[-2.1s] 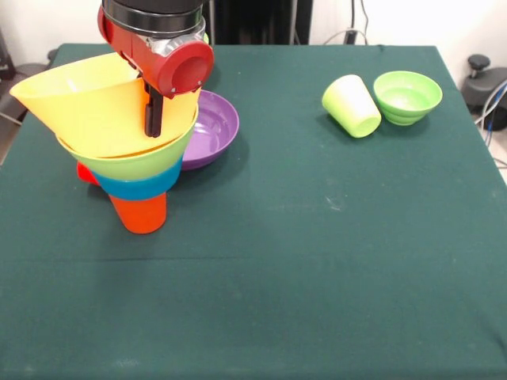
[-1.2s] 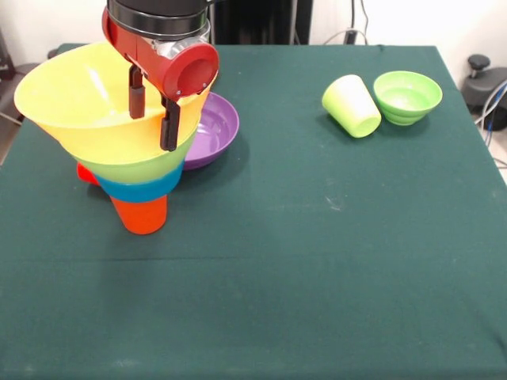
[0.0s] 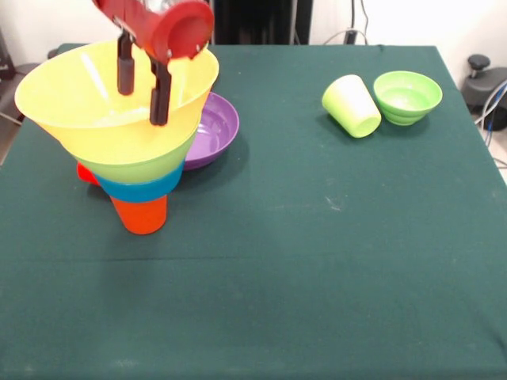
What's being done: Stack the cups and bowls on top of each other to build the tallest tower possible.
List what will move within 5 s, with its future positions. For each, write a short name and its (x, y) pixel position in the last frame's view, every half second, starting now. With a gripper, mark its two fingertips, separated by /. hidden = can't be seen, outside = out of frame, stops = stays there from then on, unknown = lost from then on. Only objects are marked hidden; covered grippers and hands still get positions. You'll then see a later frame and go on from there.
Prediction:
robot gripper: (125, 93)/(158, 123) (117, 40)/(153, 67) (130, 6)/(168, 32) (175, 7)/(218, 32) (228, 11)/(277, 33) (286, 13)/(342, 32) (305, 26)/(356, 45) (283, 63)/(323, 82) (235, 63)/(265, 82) (233, 51)/(257, 68) (240, 40)/(265, 55)

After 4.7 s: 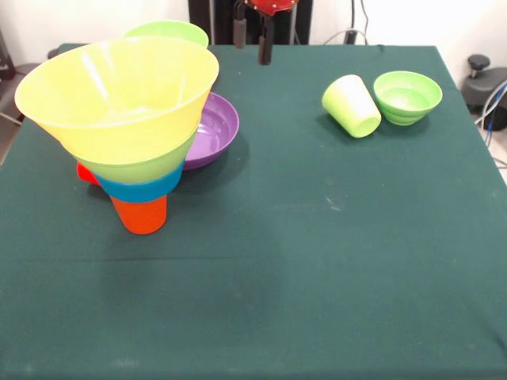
robot gripper: (239, 47)/(264, 63) (241, 35)/(266, 50) (238, 43)/(264, 58) (251, 46)/(279, 60) (272, 35)/(303, 47) (302, 30)/(335, 41) (330, 39)/(365, 50) (335, 52)/(369, 62) (326, 59)/(358, 71) (322, 63)/(353, 76) (323, 67)/(355, 79)

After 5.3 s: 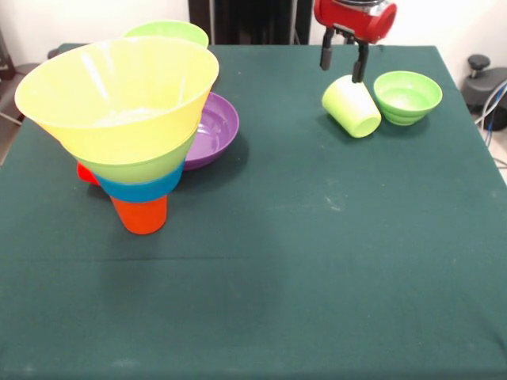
light green cup: (352, 106) (352, 106) (352, 106) (352, 106) (352, 106) (352, 106) (351, 107) (349, 113) (349, 116) (368, 106) (378, 103)
small green bowl: (407, 97) (407, 97) (407, 97) (407, 97) (407, 97) (407, 97) (407, 97) (407, 97) (407, 97) (416, 94) (425, 91)
robot gripper: (324, 69)/(356, 82) (325, 78)/(357, 91) (324, 88)/(355, 101) (321, 92)/(352, 104) (324, 84)/(354, 95) (330, 72)/(360, 82) (331, 82)/(360, 93) (324, 93)/(353, 101) (314, 101)/(342, 110) (327, 105)/(355, 114) (339, 99)/(367, 107)

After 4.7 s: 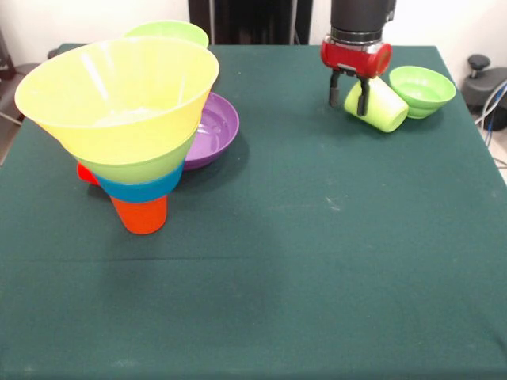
robot gripper: (334, 106)/(361, 115) (342, 94)/(371, 101) (350, 80)/(380, 86) (352, 65)/(383, 71) (358, 65)/(389, 71) (357, 66)/(388, 73) (354, 68)/(384, 76) (357, 68)/(387, 75) (366, 65)/(397, 72) (372, 65)/(402, 70) (359, 67)/(389, 73)

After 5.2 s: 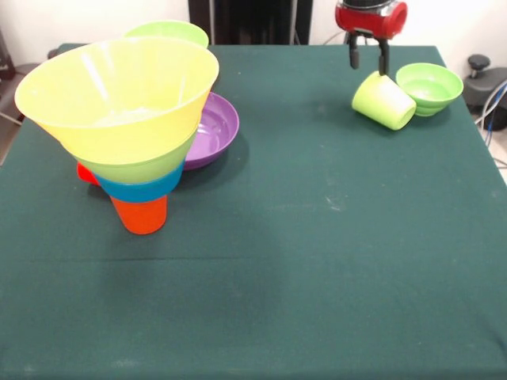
robot gripper: (354, 68)/(383, 74) (358, 68)/(387, 74) (362, 67)/(391, 74) (364, 70)/(387, 74) (369, 70)/(377, 71) (361, 71)/(369, 73) (351, 73)/(359, 74) (356, 66)/(366, 66) (372, 63)/(382, 63) (383, 61)/(392, 62) (402, 74)/(411, 75)

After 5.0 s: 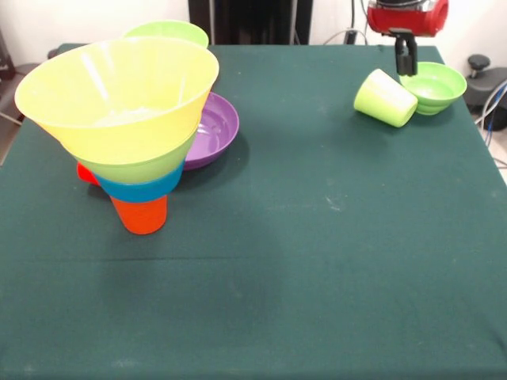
light green cup: (385, 98) (385, 98) (385, 98) (385, 98) (385, 98) (383, 90) (385, 79) (392, 71) (396, 67) (394, 67) (371, 66)
small green bowl: (433, 87) (433, 87) (433, 87) (433, 87) (433, 87) (434, 85) (437, 82) (441, 79) (442, 78) (441, 78) (437, 80)
robot gripper: (402, 74)/(411, 75) (394, 89)/(413, 92) (381, 95)/(415, 101) (375, 95)/(408, 101) (367, 95)/(399, 100) (358, 87)/(388, 92) (352, 77)/(381, 81) (352, 69)/(380, 72) (352, 65)/(379, 68) (352, 62)/(379, 65) (341, 55)/(370, 59)

